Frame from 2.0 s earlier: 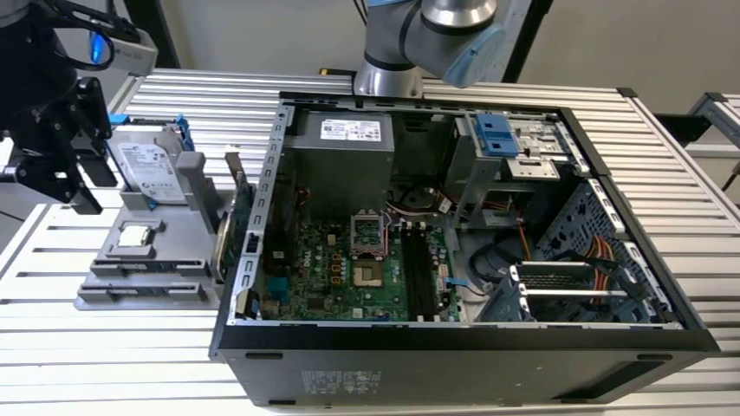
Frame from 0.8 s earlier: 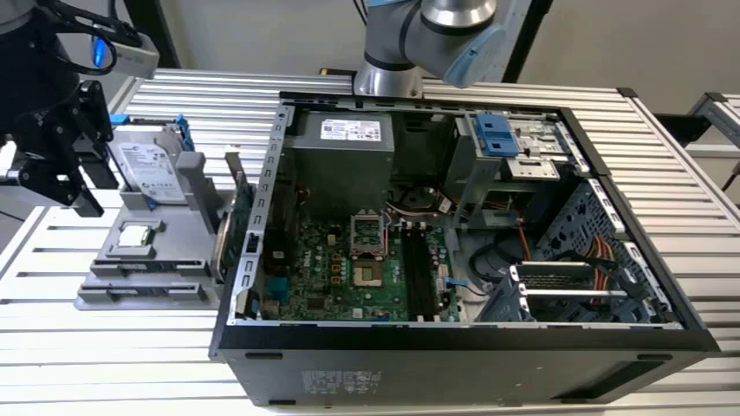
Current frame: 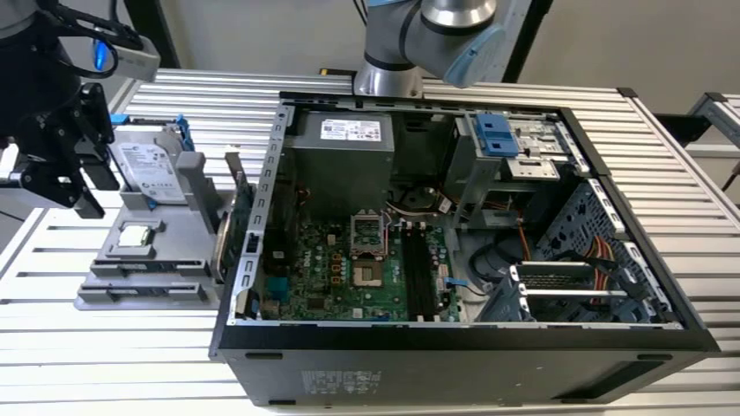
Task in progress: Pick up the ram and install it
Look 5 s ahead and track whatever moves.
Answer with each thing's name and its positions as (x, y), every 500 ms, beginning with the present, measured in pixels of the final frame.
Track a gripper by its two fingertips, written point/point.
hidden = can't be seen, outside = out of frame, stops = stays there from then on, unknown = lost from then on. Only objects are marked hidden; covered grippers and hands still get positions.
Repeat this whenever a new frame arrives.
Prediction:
gripper: (114, 164)/(78, 227) (114, 165)/(79, 228) (115, 166)/(80, 229) (116, 167)/(81, 231) (117, 169)/(83, 232) (118, 171)/(84, 234) (119, 173)/(86, 236) (120, 174)/(87, 237) (121, 176)/(88, 239) stops

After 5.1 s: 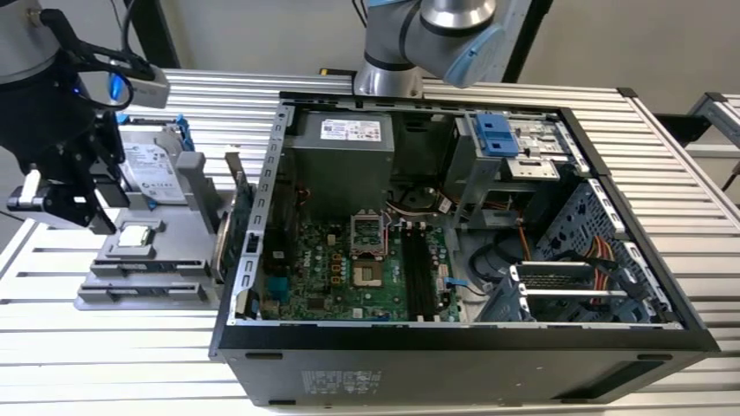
gripper: (124, 181)/(92, 244) (126, 185)/(95, 248) (128, 190)/(98, 252) (128, 199)/(98, 262) (127, 209)/(97, 274) (127, 219)/(98, 285) (131, 224)/(103, 290) (134, 229)/(109, 295) (137, 234)/(113, 299) (142, 241)/(119, 305) (144, 245)/(122, 308)

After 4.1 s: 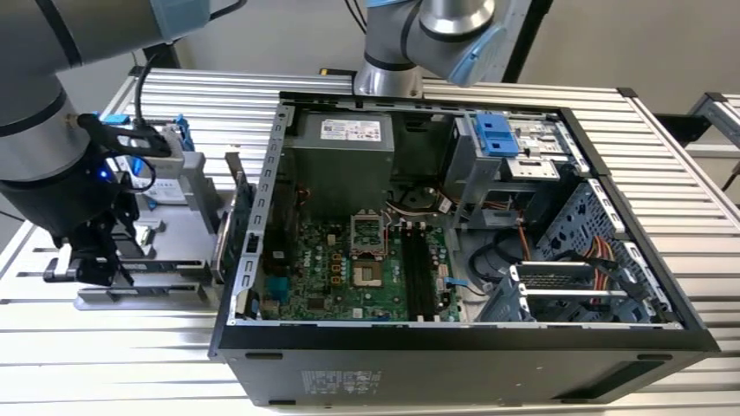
gripper: (138, 235)/(114, 299) (142, 242)/(119, 305) (145, 245)/(123, 309) (147, 249)/(125, 311) (148, 252)/(126, 313) (148, 255)/(127, 316) (148, 256)/(127, 317) (148, 256)/(127, 317) (142, 290)/(142, 290) stops

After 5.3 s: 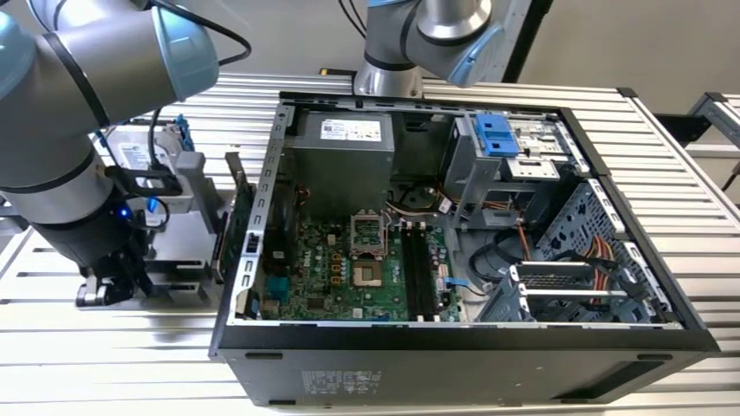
RAM stick: (140, 291) (140, 290) (139, 288) (137, 287) (135, 285) (133, 282) (131, 280) (129, 278) stops
gripper: (143, 291)/(143, 291) (143, 292)/(143, 292) (143, 292)/(143, 292) (142, 290)/(142, 290) (140, 287)/(140, 287) (138, 284)/(138, 284) (136, 282)/(136, 282) (135, 281)/(135, 281) stops

